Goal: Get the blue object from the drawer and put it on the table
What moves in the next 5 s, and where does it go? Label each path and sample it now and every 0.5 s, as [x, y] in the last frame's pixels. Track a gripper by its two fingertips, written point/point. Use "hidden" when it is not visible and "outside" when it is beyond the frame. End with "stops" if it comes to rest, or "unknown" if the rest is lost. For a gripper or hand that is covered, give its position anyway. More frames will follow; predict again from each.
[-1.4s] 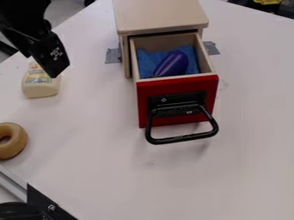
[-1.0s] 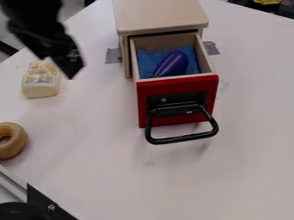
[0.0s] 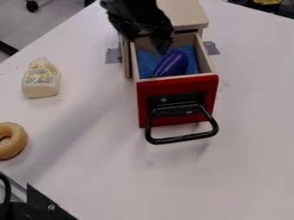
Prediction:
blue toy eggplant: [171, 65] [171, 65] [171, 65] [171, 65] [170, 65] [169, 65] [169, 64] [169, 58] [167, 45] [141, 24] [92, 32]
black robot gripper: [132, 41]/[162, 55] [138, 43]/[168, 55] [151, 51]/[179, 64] [153, 59]/[181, 73] [154, 63]/[180, 77] [156, 64]/[180, 77] [158, 62]/[179, 76] [160, 56]/[177, 69] [158, 41]/[178, 54] [130, 20]/[154, 33] [82, 26]/[108, 41]

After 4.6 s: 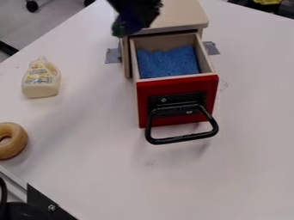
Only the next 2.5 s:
blue toy eggplant: [132, 19] [82, 35] [64, 66] [68, 97] [73, 106] [78, 113]
black robot gripper: [121, 15]/[146, 28] [72, 29]/[99, 45] [54, 61]/[79, 77] [59, 94]/[80, 108] [63, 103]/[83, 117] [61, 104]/[89, 117]

